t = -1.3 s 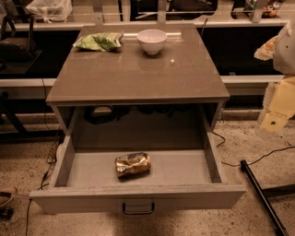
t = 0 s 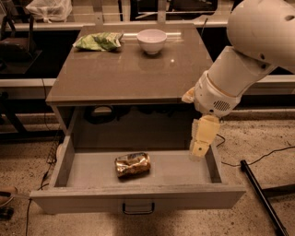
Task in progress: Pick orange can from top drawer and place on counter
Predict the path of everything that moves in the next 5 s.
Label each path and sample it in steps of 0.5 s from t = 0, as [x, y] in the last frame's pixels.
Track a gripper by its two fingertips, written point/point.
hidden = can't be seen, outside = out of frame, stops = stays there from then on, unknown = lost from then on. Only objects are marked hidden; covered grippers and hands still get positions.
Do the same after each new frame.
orange can: [133, 165] [133, 165] [133, 165] [133, 165] [133, 165] [133, 165] [132, 162] [133, 159] [143, 154] [169, 137] [191, 121]
robot gripper: [195, 159]/[182, 100] [189, 164]/[179, 108] [183, 169]/[176, 117] [171, 173]/[166, 123] [155, 177]/[154, 128] [142, 179]/[143, 131] [135, 174]/[136, 141] [131, 168]/[132, 150] [142, 164]/[143, 144] [169, 148]/[171, 127] [192, 133]/[193, 110]

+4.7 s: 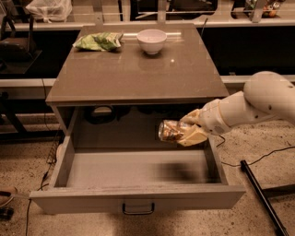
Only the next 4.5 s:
orange can: [178, 132] [191, 121] [190, 119] [187, 89] [183, 61] [177, 55] [171, 56] [165, 61] [162, 63] [162, 66]
robot gripper: [178, 142]/[180, 121] [192, 132]/[193, 109] [190, 130]/[192, 107] [188, 101]/[190, 77] [183, 73]/[187, 51] [176, 65]/[182, 47] [169, 65]/[176, 49] [163, 68]/[169, 54] [158, 70]/[165, 55] [153, 74]/[163, 55]

